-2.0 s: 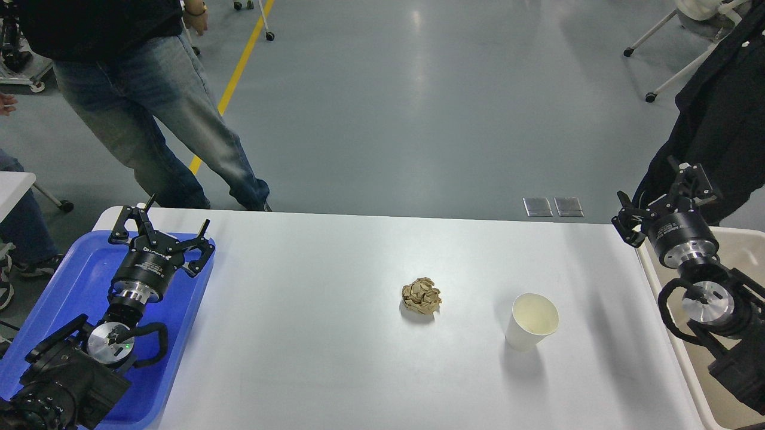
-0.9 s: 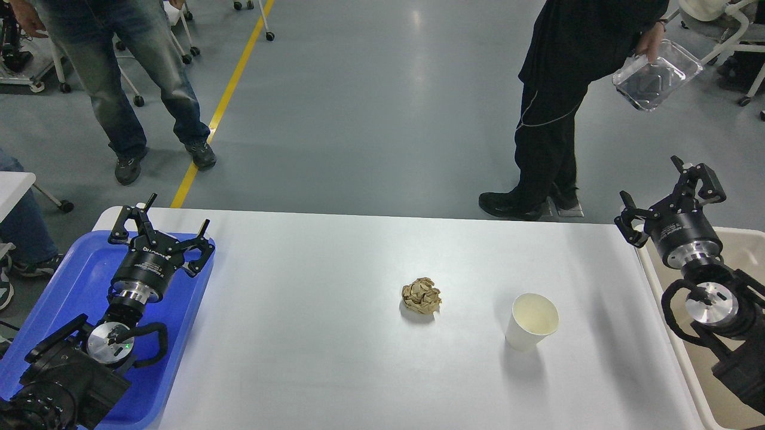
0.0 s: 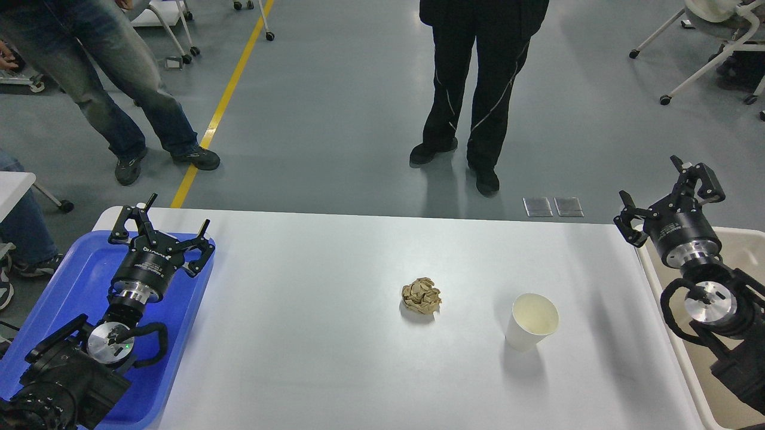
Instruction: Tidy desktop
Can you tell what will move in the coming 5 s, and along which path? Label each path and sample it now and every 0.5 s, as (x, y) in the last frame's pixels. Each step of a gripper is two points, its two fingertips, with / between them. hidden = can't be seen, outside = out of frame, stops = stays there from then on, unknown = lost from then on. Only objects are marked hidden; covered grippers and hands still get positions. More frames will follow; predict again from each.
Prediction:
white paper cup: (531, 321) (531, 321) (531, 321) (531, 321) (531, 321) (531, 321) (531, 321) (531, 321) (531, 321) (528, 319) (530, 303)
robot's right gripper: (676, 149)/(627, 181) (716, 130)/(664, 166) (736, 71)/(697, 122) (661, 98)/(671, 138) (589, 223)/(626, 224) (556, 265)/(592, 256) (535, 291)/(571, 282) (520, 303)/(554, 294) (521, 307)/(527, 306) (518, 306)/(518, 306) (520, 285)/(520, 285)

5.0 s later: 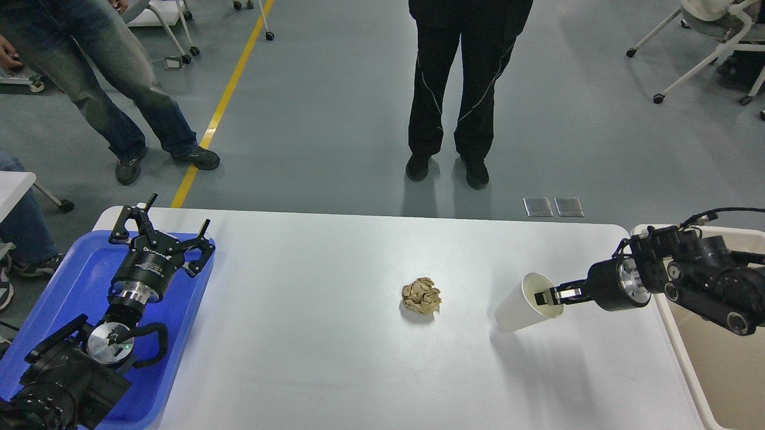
white paper cup: (530, 302) (556, 221) (582, 145) (678, 98) (744, 126) hidden hidden (760, 315) (757, 320) hidden hidden
robot's right gripper: (521, 284)/(521, 284) (547, 208)/(547, 208) (580, 128)/(580, 128) (678, 86)/(678, 86) outside outside outside outside outside (758, 299)/outside outside

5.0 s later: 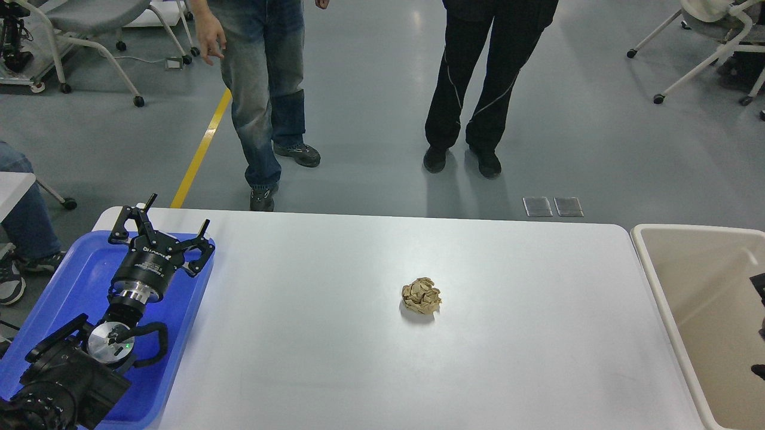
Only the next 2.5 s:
robot's right gripper: outside outside outside outside (735, 71)/(670, 110) (674, 155)/(621, 186)

